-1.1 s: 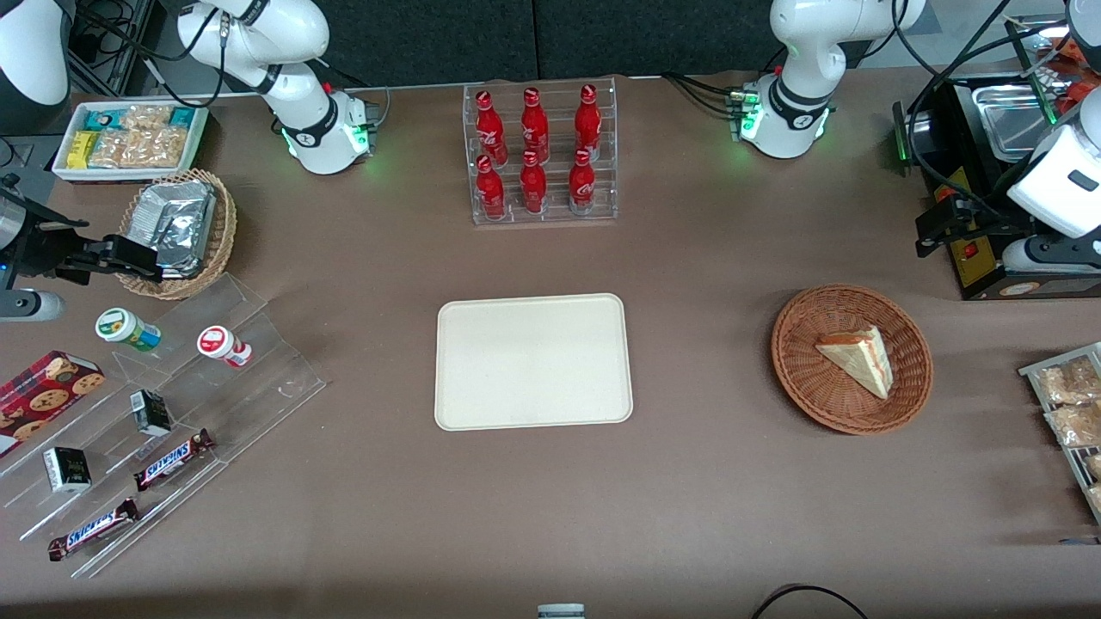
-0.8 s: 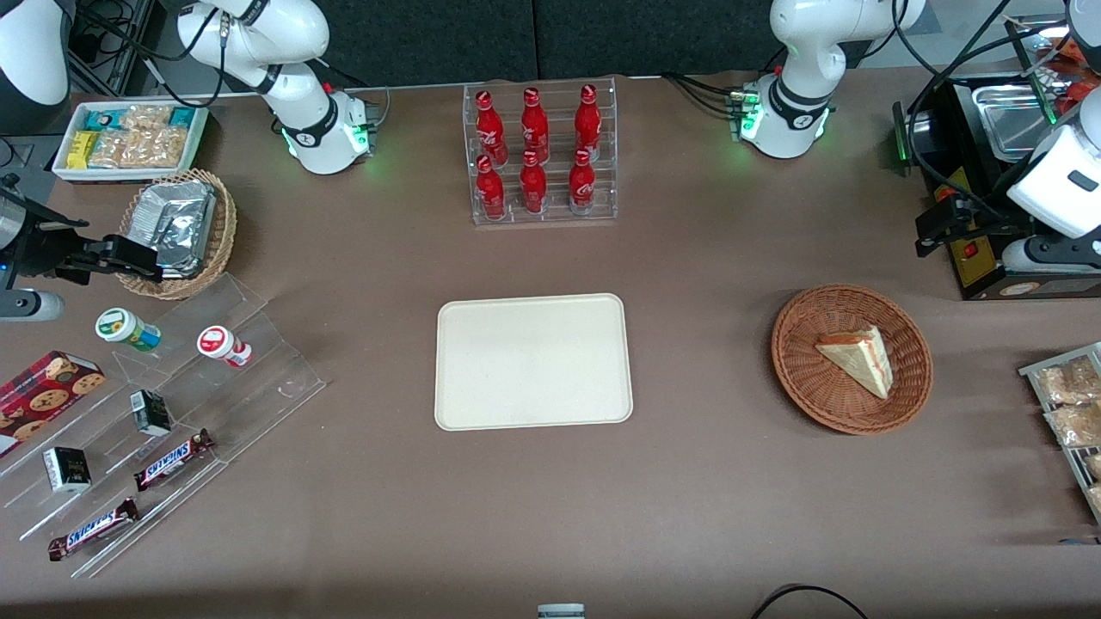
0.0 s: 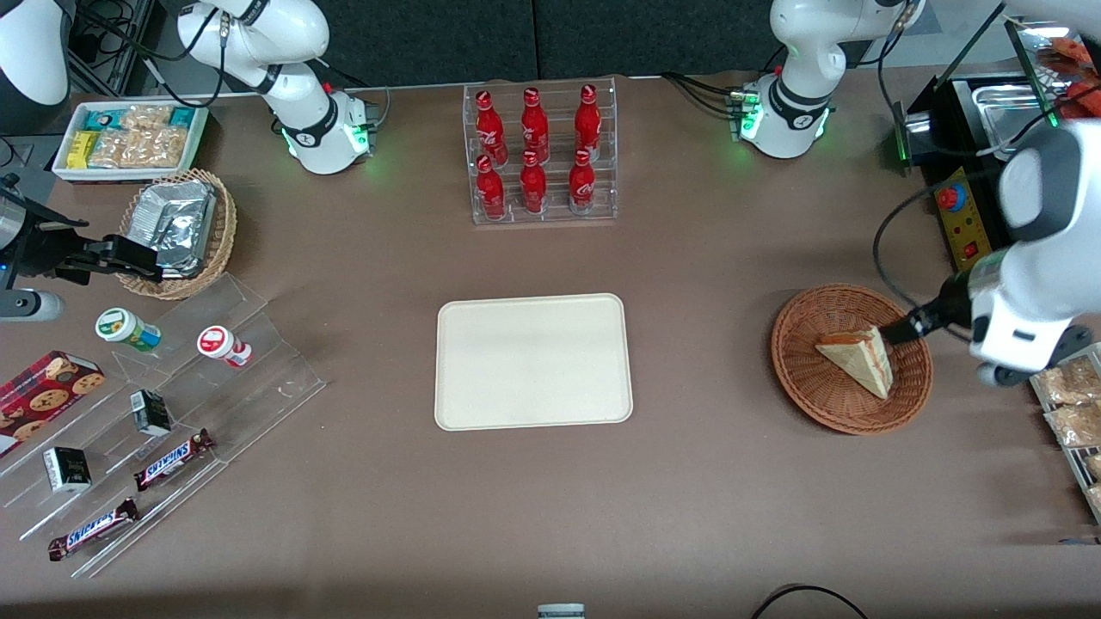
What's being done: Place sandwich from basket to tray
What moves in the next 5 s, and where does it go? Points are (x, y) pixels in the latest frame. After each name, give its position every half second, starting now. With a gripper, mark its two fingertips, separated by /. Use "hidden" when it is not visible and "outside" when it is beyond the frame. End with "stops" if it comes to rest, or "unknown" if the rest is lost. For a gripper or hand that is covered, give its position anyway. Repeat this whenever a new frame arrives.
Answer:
triangular sandwich: (858, 359) (858, 359) (858, 359) (861, 360) (873, 358) (825, 343) (726, 325) (631, 312) (561, 342) (551, 364) (546, 362)
gripper: (887, 332)/(937, 305) (868, 351)/(908, 323) (850, 355)/(887, 329) (846, 362)/(877, 339) (871, 355)/(884, 346) (840, 339)/(848, 334) (708, 298)/(717, 295) (620, 285)/(629, 285) (557, 323)/(565, 323) (552, 351)/(559, 352) (539, 350)/(559, 352)

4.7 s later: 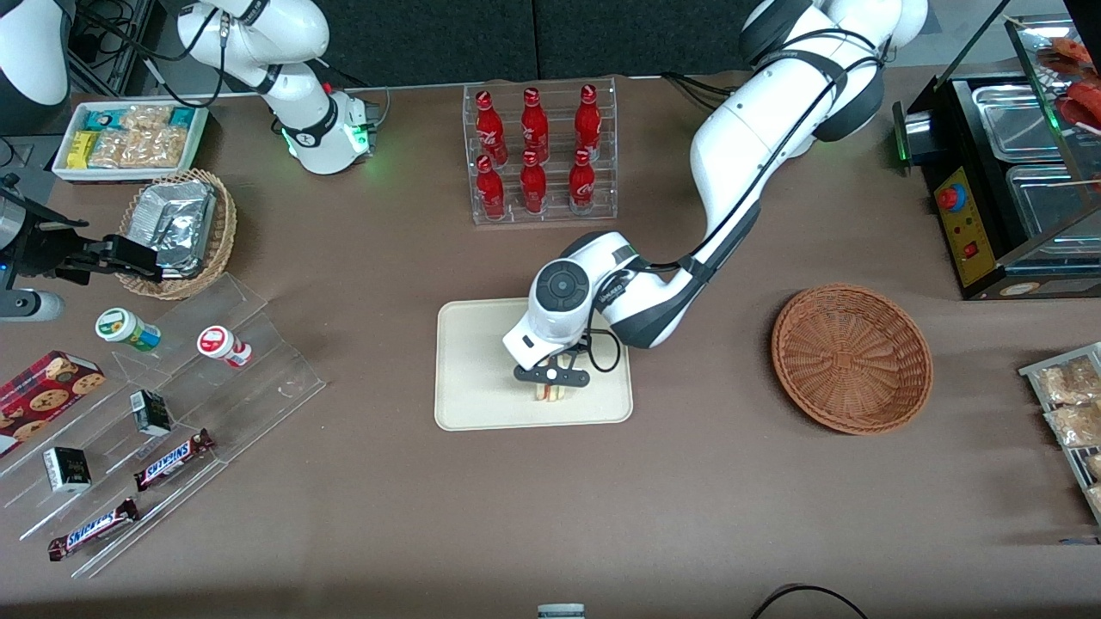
gripper: (550, 352)/(557, 353) (530, 352)/(566, 354) (565, 374)/(615, 370) (646, 361)/(696, 358) (750, 348)/(802, 348) (862, 325)/(918, 325) (902, 317)/(964, 316) (886, 339)/(953, 336) (931, 326)/(1000, 321) (904, 275)/(973, 272) (930, 250)/(1003, 247)

